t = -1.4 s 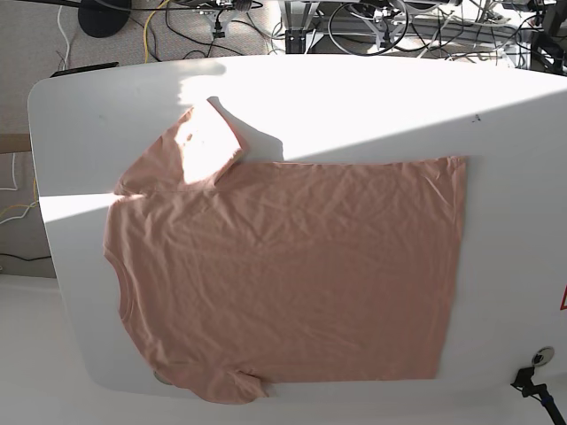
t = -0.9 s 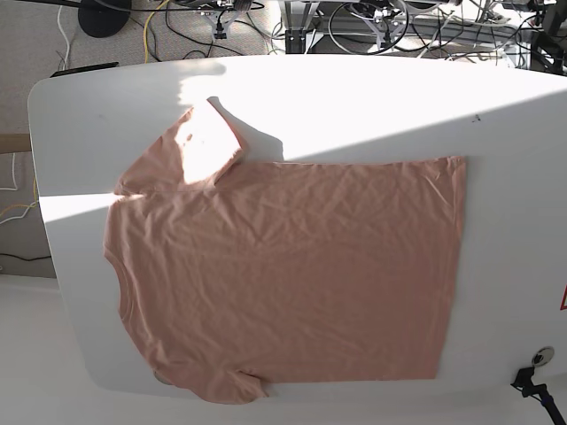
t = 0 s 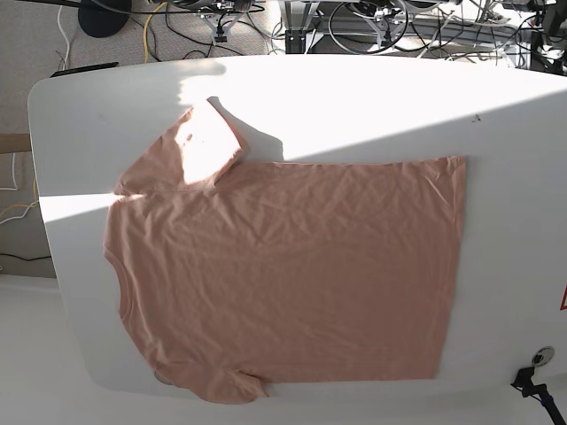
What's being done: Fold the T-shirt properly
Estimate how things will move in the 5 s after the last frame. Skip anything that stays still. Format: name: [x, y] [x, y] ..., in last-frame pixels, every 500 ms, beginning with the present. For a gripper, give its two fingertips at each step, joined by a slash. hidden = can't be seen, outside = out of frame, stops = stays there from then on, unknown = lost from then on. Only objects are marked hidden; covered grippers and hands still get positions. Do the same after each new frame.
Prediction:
robot's left gripper: [379, 17]/[378, 17] [379, 17]/[378, 17] [379, 16]/[378, 16] [380, 16]/[379, 16] [380, 14]/[379, 14] [380, 17]/[379, 16] [381, 14]/[380, 14] [382, 12]/[381, 12] [396, 2]/[384, 1] outside outside
robot's right gripper: [229, 11]/[228, 11] [229, 11]/[228, 11] [225, 12]/[225, 12] [225, 13]/[224, 13] [224, 14]/[224, 14] [224, 14]/[224, 14] [227, 14]/[226, 14] [227, 15]/[226, 15] [212, 2]/[211, 2] outside outside

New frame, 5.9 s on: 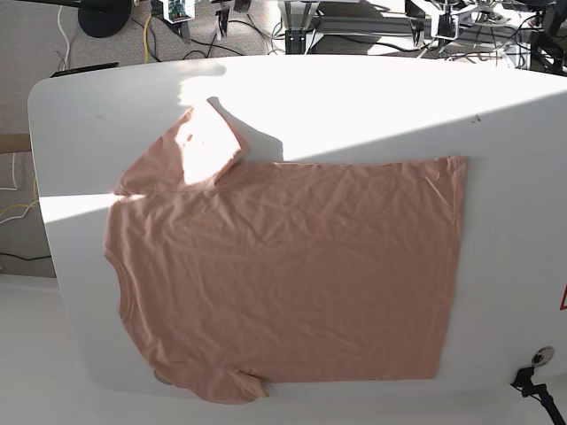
robot's left gripper: [441, 60]/[422, 58] [461, 138]/[436, 137] [487, 175]/[460, 178] [491, 188]/[464, 190] [490, 184]/[463, 187] [494, 193]/[468, 196] [478, 176]/[453, 181] [453, 178]/[434, 179] [461, 176]/[449, 177] [456, 181]/[455, 181] [457, 157]/[457, 157]
robot's right gripper: [219, 44]/[189, 48] [214, 110]/[183, 109] [189, 136]/[172, 124] [188, 122]/[176, 107] [206, 130]/[197, 115] [202, 121]/[202, 120] [204, 120]/[204, 119] [205, 121]/[205, 121] [205, 122]/[205, 122] [205, 122]/[205, 122] [198, 106]/[198, 105]

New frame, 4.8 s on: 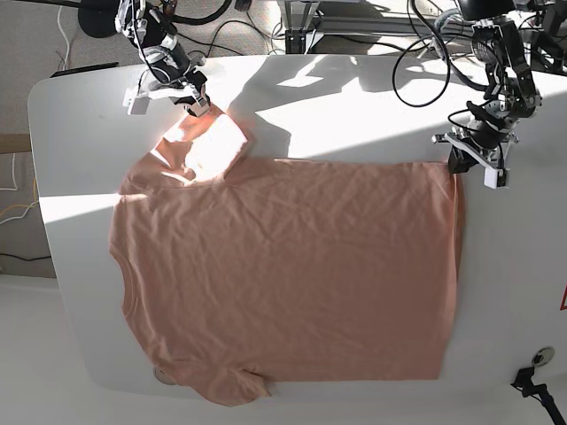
pink T-shirt: [279, 262] [280, 235] [280, 228] [279, 239] [280, 250] [280, 256] [281, 261] stops
robot's left gripper: [456, 173]/[456, 173] [455, 127]/[455, 127] [475, 168]/[474, 168] [476, 216]/[476, 216] [470, 248]/[470, 248] [474, 262]/[474, 262] [481, 269]/[481, 269] [490, 265]/[483, 266] [556, 273]/[532, 280] [535, 232]/[509, 231] [540, 228]/[514, 228]
robot's right gripper: [202, 116]/[202, 116] [199, 73]/[199, 73] [184, 105]/[184, 105] [174, 176]/[173, 176] [168, 212]/[168, 212] [172, 249]/[171, 248] [175, 262]/[175, 262] [174, 273]/[173, 271] [155, 266]/[126, 254] [125, 203]/[86, 203] [142, 192]/[109, 188]

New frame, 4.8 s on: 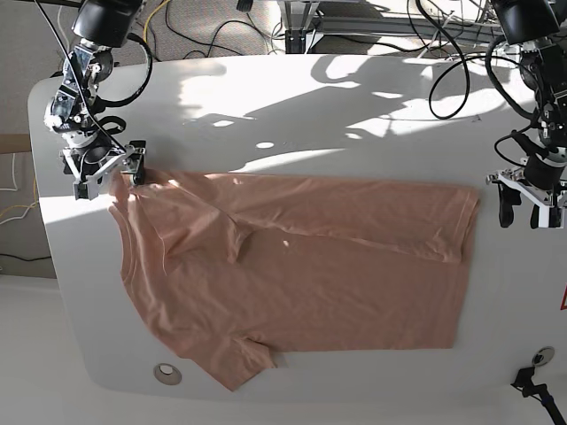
pink T-shirt: [282, 265] [281, 264] [281, 264] [282, 263] [290, 234] [303, 181] [307, 166] stops
robot's left gripper: [534, 229]/[508, 228] [542, 223]/[517, 224] [502, 205]/[472, 203] [476, 204]/[463, 203] [469, 169]/[468, 169] [496, 107]/[495, 107] [509, 97]/[479, 86] [545, 184]/[512, 175] [544, 254]/[514, 253] [511, 253]/[482, 255] [492, 255]/[464, 257]
robot's right gripper: [138, 189]/[102, 187] [132, 190]/[131, 190] [133, 188]/[131, 188] [138, 189]/[137, 188] [137, 153]/[135, 153] [144, 91]/[142, 92] [152, 86]/[140, 87] [134, 135]/[104, 137] [129, 201]/[101, 200] [145, 198]/[117, 198] [146, 197]/[118, 198]

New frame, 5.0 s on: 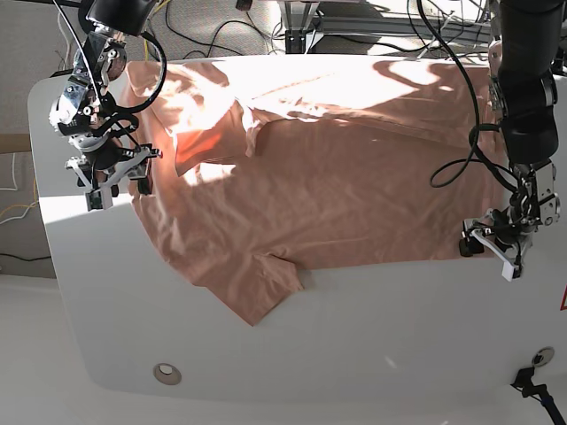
pink T-shirt: [307, 166] [307, 166] [307, 166] [307, 166] [311, 166] [313, 166] [313, 166] [313, 166] [313, 166] [319, 166] [322, 157]
robot's left gripper: [492, 255]/[464, 257] [476, 255]/[465, 256] [472, 252]/[468, 252] [473, 252]/[472, 252] [476, 245]/[475, 245] [476, 246]/[475, 246] [476, 246]/[475, 246] [476, 246]/[475, 246] [476, 246]/[475, 246] [489, 245]/[488, 245] [487, 233]/[486, 233]
robot's right gripper: [146, 197]/[118, 198] [144, 226]/[117, 224] [168, 297]/[146, 289] [198, 285]/[176, 279] [211, 284]/[195, 280] [216, 277]/[215, 277] [188, 293]/[162, 287] [212, 283]/[186, 278] [211, 280]/[210, 280] [213, 279]/[212, 279] [213, 247]/[212, 247]

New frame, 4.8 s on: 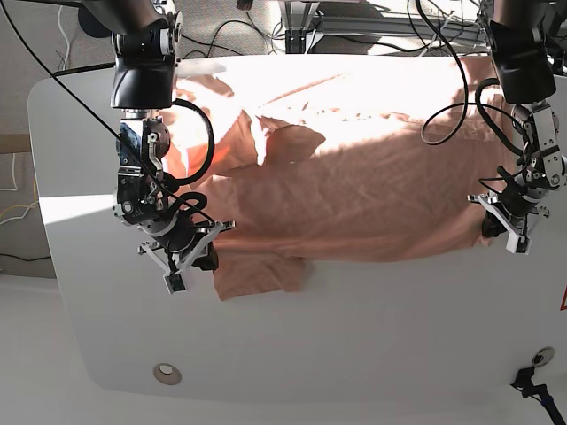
pink T-shirt: [322, 165] [321, 148] [321, 136] [321, 132] [321, 132] [320, 136] [311, 160] [300, 165] stops
robot's left gripper: [488, 237]/[487, 237] [502, 225]/[501, 225] [504, 190]/[503, 190] [526, 177]/[503, 169] [505, 199]/[481, 190] [469, 152]/[469, 152] [448, 192]/[448, 192] [517, 211]/[487, 204] [511, 230]/[482, 226] [482, 230]/[458, 226] [460, 231]/[459, 231]
robot's right gripper: [213, 267]/[212, 267] [200, 222]/[199, 222] [195, 177]/[194, 177] [203, 156]/[183, 161] [198, 212]/[173, 217] [221, 170]/[220, 170] [215, 178]/[214, 178] [198, 185]/[197, 185] stops

